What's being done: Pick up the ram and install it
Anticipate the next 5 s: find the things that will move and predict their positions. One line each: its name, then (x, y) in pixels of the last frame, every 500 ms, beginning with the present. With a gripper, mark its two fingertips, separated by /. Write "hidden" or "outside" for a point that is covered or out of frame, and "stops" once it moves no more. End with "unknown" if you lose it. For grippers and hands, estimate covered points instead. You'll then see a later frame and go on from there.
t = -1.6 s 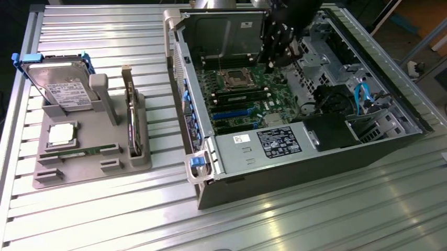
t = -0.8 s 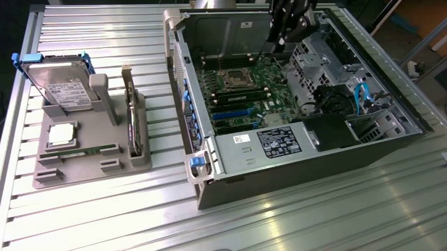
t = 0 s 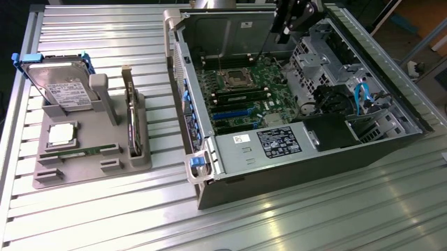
gripper: (276, 26)/(281, 37) (277, 23)/(282, 34) (277, 23)/(282, 34) (278, 22)/(283, 32) (278, 22)/(283, 32) (278, 22)/(283, 32) (278, 22)/(283, 32) (279, 25)/(281, 30) (280, 27)/(280, 27) (280, 27)/(280, 27) (285, 27)/(285, 27)

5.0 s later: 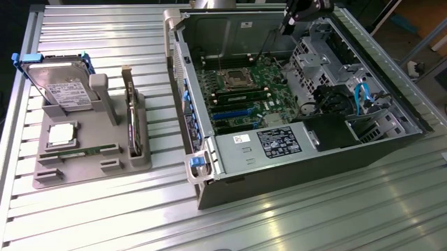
gripper: (285, 27)/(285, 27) (292, 26)/(292, 26) (294, 26)/(294, 26) (294, 26)/(294, 26) (294, 26)/(294, 26) (293, 26)/(294, 26) (293, 28)/(293, 28) (291, 32)/(291, 32) (289, 36)/(289, 37) (287, 40)/(287, 41) (286, 44)/(286, 44)

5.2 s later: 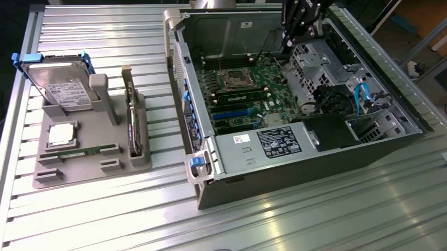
gripper: (285, 46)/(285, 46) (283, 49)/(283, 50) (282, 53)/(282, 53) (279, 57)/(280, 58) (277, 62)/(277, 62) (276, 65)/(276, 66) (274, 68)/(275, 69) (273, 71)/(273, 71) (272, 74)/(272, 74) (271, 77)/(271, 77) (269, 80)/(269, 80)

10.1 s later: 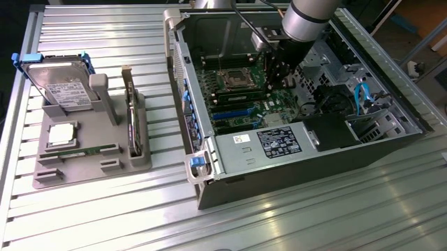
gripper: (267, 87)/(267, 87) (267, 87)/(267, 87) (267, 87)/(267, 87) (268, 86)/(268, 86) (268, 85)/(268, 85) (266, 85)/(266, 85) (259, 86)/(259, 86) (253, 87)/(253, 87) (248, 87)/(248, 88) (246, 88)/(246, 88) (243, 88)/(243, 88)

